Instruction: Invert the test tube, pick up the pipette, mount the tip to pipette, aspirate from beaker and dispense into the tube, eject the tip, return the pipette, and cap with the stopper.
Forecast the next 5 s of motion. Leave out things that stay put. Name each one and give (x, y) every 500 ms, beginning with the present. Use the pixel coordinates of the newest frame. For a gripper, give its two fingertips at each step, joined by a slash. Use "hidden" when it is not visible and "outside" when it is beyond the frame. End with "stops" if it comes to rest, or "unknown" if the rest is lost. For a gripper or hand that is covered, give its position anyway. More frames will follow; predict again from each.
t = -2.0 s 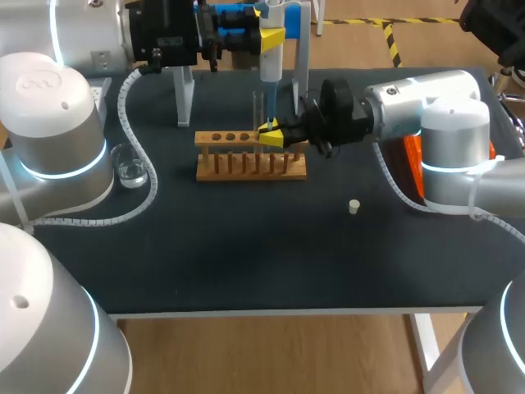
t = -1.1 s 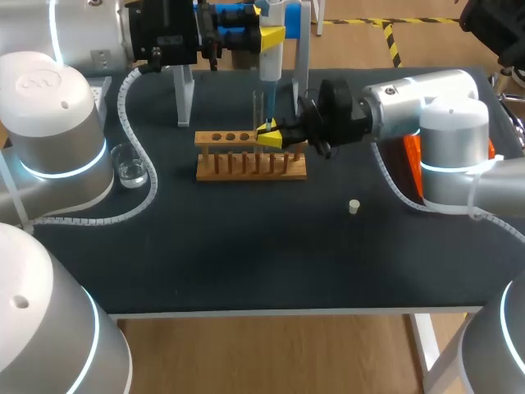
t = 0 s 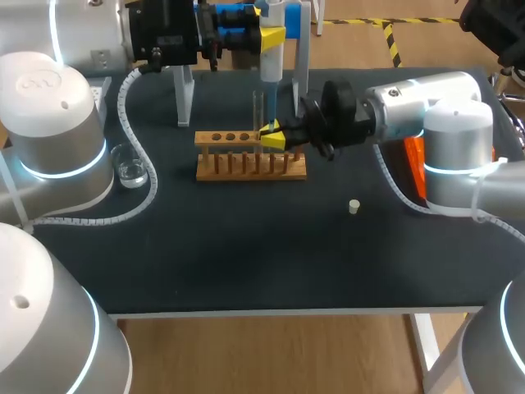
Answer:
white and blue pipette: (272, 39) (271, 40) (271, 41) (271, 41) (271, 41) (271, 41) (268, 41) (254, 41) (231, 43) (164, 51) (122, 57)
translucent blue pipette tip: (272, 121) (271, 122) (270, 123) (269, 123) (269, 123) (269, 123) (266, 123) (252, 120) (230, 118) (169, 122) (134, 128)
robot's left gripper: (282, 20)/(285, 30) (282, 18)/(285, 28) (282, 13)/(285, 23) (281, 22)/(285, 31) (281, 21)/(285, 31) (281, 21)/(285, 31) (281, 21)/(285, 31) (281, 21)/(285, 31) (237, 25)/(241, 36) (169, 35)/(173, 46) (128, 42)/(132, 52)
robot's right gripper: (258, 140)/(257, 137) (256, 135)/(255, 133) (255, 128)/(254, 126) (265, 142)/(255, 119) (290, 160)/(276, 127) (321, 174)/(309, 141) (328, 176)/(317, 142) stops

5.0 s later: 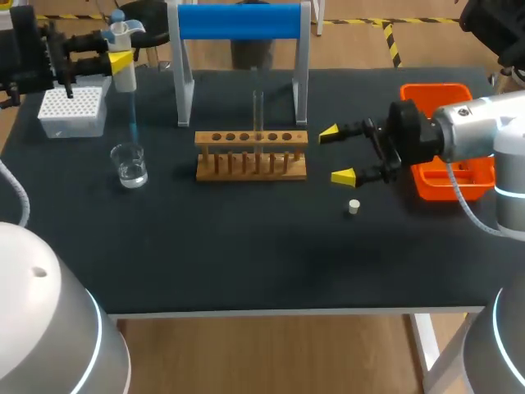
robot's right gripper: (328, 176)/(316, 142) (328, 176)/(316, 142) (328, 176)/(316, 142) (328, 176)/(316, 142) (315, 180)/(304, 145) (259, 187)/(255, 151) (219, 189)/(226, 153) (198, 188)/(209, 152) (186, 191)/(200, 157) (180, 195)/(196, 162) (177, 198)/(193, 164)

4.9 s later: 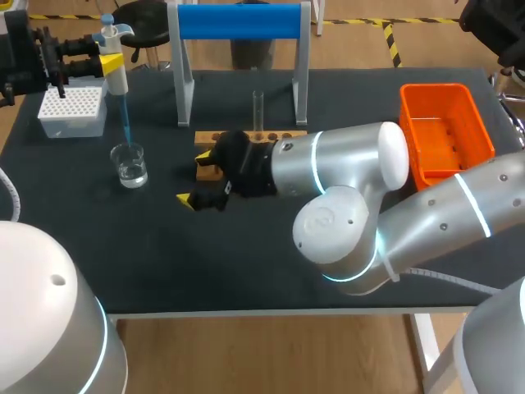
white and blue pipette: (114, 60) (114, 60) (114, 60) (112, 65) (110, 71) (107, 77) (109, 84) (111, 91) (112, 95) stops
translucent blue pipette tip: (126, 130) (126, 130) (126, 130) (126, 133) (125, 138) (125, 143) (126, 147) (127, 152) (128, 155) stops
robot's left gripper: (119, 45)/(122, 55) (119, 45)/(122, 55) (119, 45)/(122, 55) (115, 52)/(119, 61) (111, 62)/(114, 71) (110, 63)/(114, 71) (113, 70)/(117, 77) (113, 78)/(117, 86) (115, 81)/(118, 89) stops

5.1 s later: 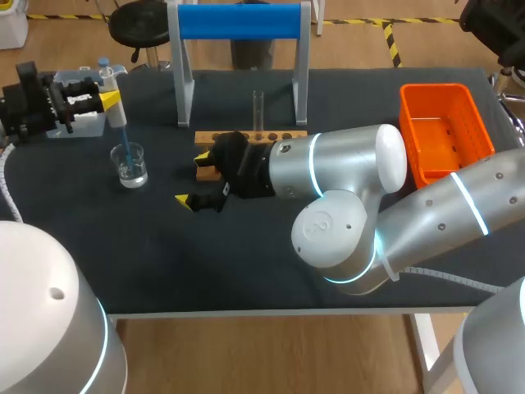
robot's right gripper: (176, 198)/(192, 165) (175, 198)/(192, 165) (167, 179)/(181, 142) (160, 140)/(168, 104) (146, 107)/(146, 74) (126, 72)/(125, 65) (117, 57)/(117, 57) (103, 51)/(103, 51) (96, 53)/(96, 53) (91, 58)/(91, 58) (89, 60)/(89, 60)

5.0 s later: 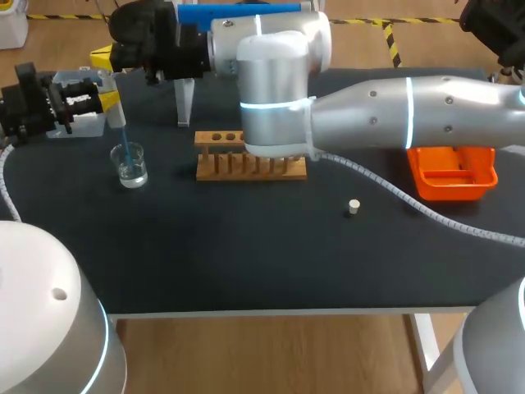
robot's right gripper: (89, 60)/(89, 60) (88, 59)/(88, 59) (92, 68)/(92, 68) (92, 69)/(92, 69) (98, 37)/(101, 25) (162, 54)/(168, 19) (240, 74)/(241, 39) (292, 89)/(290, 55) (289, 108)/(284, 77) (276, 120)/(272, 91) (262, 124)/(258, 95)

